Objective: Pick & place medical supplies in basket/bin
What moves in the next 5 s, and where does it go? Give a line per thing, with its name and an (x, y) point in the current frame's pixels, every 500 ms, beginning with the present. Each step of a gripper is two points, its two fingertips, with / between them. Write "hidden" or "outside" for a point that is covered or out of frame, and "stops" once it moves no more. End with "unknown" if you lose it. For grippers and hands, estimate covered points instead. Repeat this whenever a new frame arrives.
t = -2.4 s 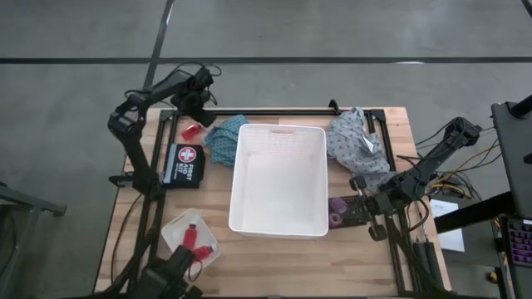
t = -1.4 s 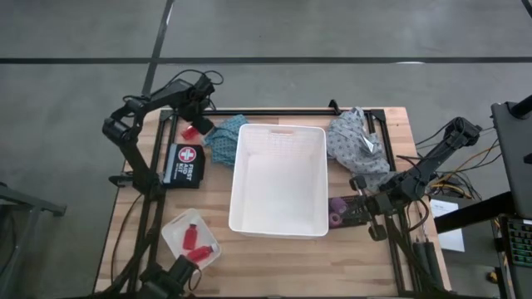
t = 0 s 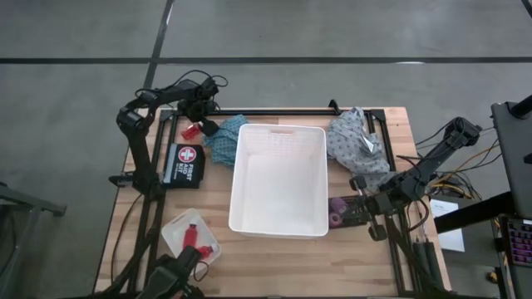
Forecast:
small red bottle: (192, 130) (192, 132) (194, 134) (192, 129) (191, 131) (188, 152) (182, 194) (177, 227) (188, 241) stops
robot's left gripper: (194, 122)/(204, 131) (196, 125)/(202, 131) (198, 127)/(201, 130) (196, 124)/(199, 127) (194, 119)/(198, 122) (194, 141)/(197, 144) (191, 179)/(195, 182) (187, 209)/(191, 213) (189, 220)/(192, 224) (190, 222)/(193, 226) (185, 232)/(189, 237)

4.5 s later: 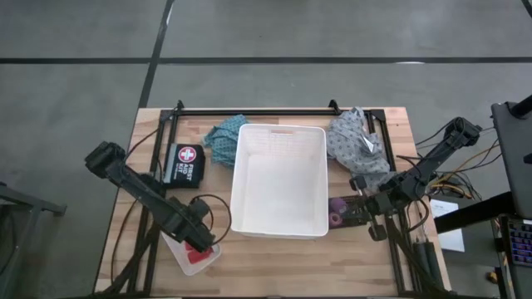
small red bottle: (190, 243) (190, 244) (192, 240) (190, 238) (192, 243) (191, 242) (191, 242) (186, 240) (179, 235) (181, 236) (185, 234)
robot's left gripper: (190, 222)/(193, 226) (185, 232)/(189, 237) (193, 204)/(201, 214) (189, 204)/(197, 214) (186, 222)/(195, 232) (190, 215)/(198, 226) (192, 218)/(196, 223) (189, 222)/(193, 229) (177, 228)/(182, 234) (179, 229)/(184, 234) (178, 228)/(187, 236)

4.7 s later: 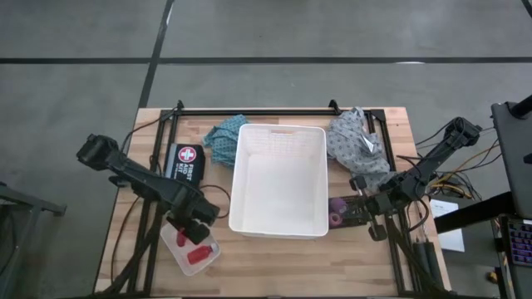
small red bottle: (182, 237) (186, 232) (190, 229) stops
robot's left gripper: (179, 229)/(185, 235) (177, 232)/(187, 241) (180, 231)/(189, 242) (219, 195)/(224, 211) (226, 158)/(232, 172) (219, 144)/(225, 157) (221, 146)/(227, 160) (213, 130)/(224, 144) (212, 127)/(223, 136) (214, 123)/(226, 134) (209, 122)/(223, 133)

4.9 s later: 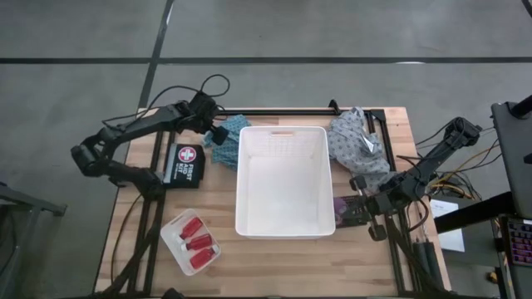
teal patterned cloth: (225, 140) (225, 140) (225, 140) (227, 140) (229, 140) (234, 141) (235, 141) (235, 141) (234, 130) (224, 115) (235, 127)
robot's left gripper: (211, 122)/(224, 133) (209, 123)/(223, 135) (215, 126)/(227, 138) (214, 130)/(227, 141) (222, 136)/(232, 146) (230, 143)/(238, 151) (231, 145)/(236, 150) (235, 148)/(235, 149) (230, 135)/(231, 136) (218, 120)/(219, 122) (214, 118)/(215, 121)

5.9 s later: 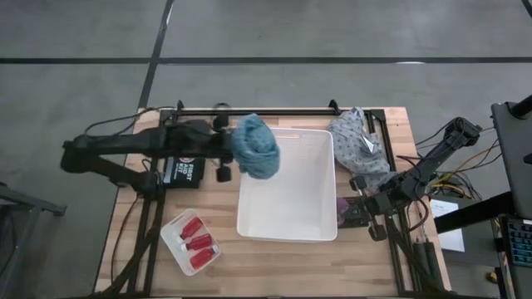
teal patterned cloth: (254, 147) (259, 152) (264, 158) (266, 161) (263, 162) stops
white plastic basket: (288, 185) (286, 185) (284, 185) (281, 185) (277, 184) (273, 183) stops
robot's left gripper: (247, 146)/(248, 150) (269, 150)/(269, 153) (265, 156)/(265, 159) (249, 161)/(249, 164) (248, 158)/(248, 162) (249, 152)/(251, 167) (260, 138)/(263, 156) (254, 133)/(257, 152) (227, 141)/(229, 160) (205, 148)/(207, 167) (202, 155)/(203, 174)

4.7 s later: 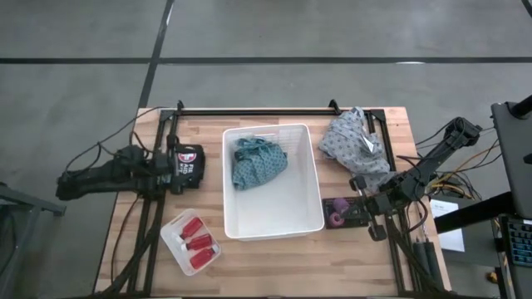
robot's left gripper: (202, 152)/(204, 170) (202, 156)/(204, 174) (209, 160)/(211, 178) (212, 163)/(213, 180) (210, 170)/(209, 187) (207, 159)/(208, 176) stops

